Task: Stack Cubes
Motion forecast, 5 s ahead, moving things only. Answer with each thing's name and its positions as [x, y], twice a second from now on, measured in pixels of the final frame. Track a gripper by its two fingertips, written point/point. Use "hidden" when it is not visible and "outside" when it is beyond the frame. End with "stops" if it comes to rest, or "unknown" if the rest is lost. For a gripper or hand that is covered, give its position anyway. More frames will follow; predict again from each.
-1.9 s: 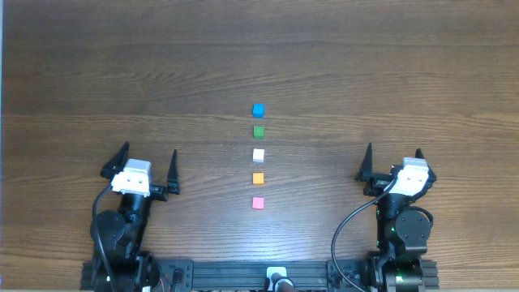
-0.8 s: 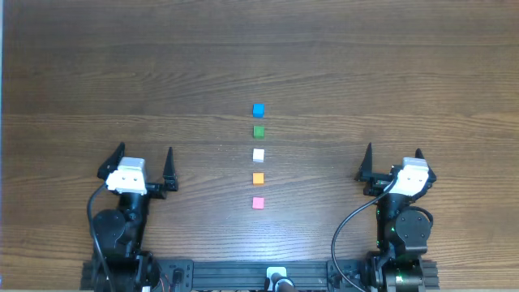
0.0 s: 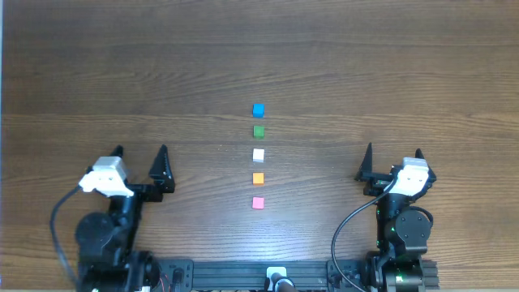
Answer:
robot's left gripper: [122, 148]/[163, 148] [107, 164]/[154, 161] [155, 170]/[199, 172] [206, 166]/[246, 171] [235, 187]/[276, 190] [242, 186]/[281, 182] [235, 203]/[273, 198] [239, 205]/[277, 205] [239, 206]/[275, 208] [241, 207]/[270, 208] [247, 203]/[270, 204]

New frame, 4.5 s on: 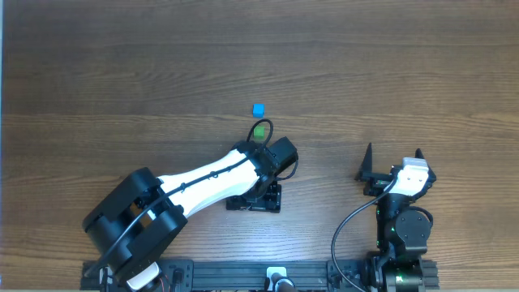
robot's left gripper: [241, 207]/[270, 208] [247, 203]/[270, 204] [250, 203]/[266, 204] [252, 203]/[264, 204] [254, 204]/[261, 204] [244, 205]/[252, 205] [254, 171]/[262, 172] [252, 148]/[260, 148] stops

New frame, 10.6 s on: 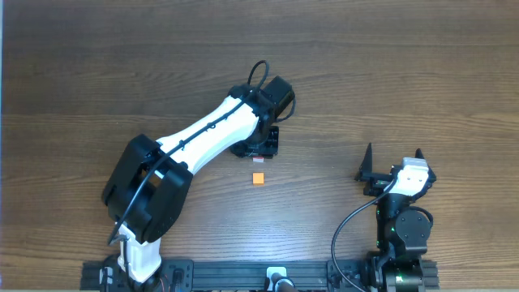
robot's left gripper: [251, 154]/[264, 155] [245, 155]/[267, 156] [243, 160]/[271, 162] [246, 174]/[273, 176] [250, 180]/[276, 180] [249, 182]/[273, 181] [249, 182]/[269, 181] [252, 182]/[265, 182] [253, 182]/[264, 182] [254, 182]/[262, 182] [248, 181]/[256, 181]

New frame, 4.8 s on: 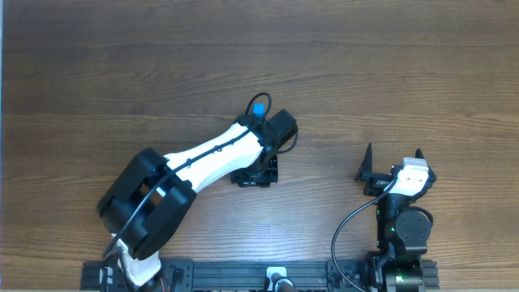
robot's left gripper: [251, 184]/[259, 184] [247, 172]/[255, 172] [248, 146]/[256, 146] [250, 147]/[258, 147] [255, 147]/[263, 147] stops

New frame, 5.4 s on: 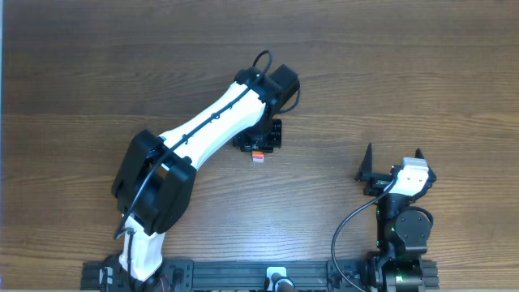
robot's left gripper: [254, 152]/[262, 152] [254, 152]/[263, 152] [239, 151]/[276, 152] [233, 137]/[271, 137] [159, 87]/[208, 79] [91, 131]/[136, 114] [101, 160]/[141, 145] [116, 157]/[162, 158] [129, 146]/[174, 153] stops

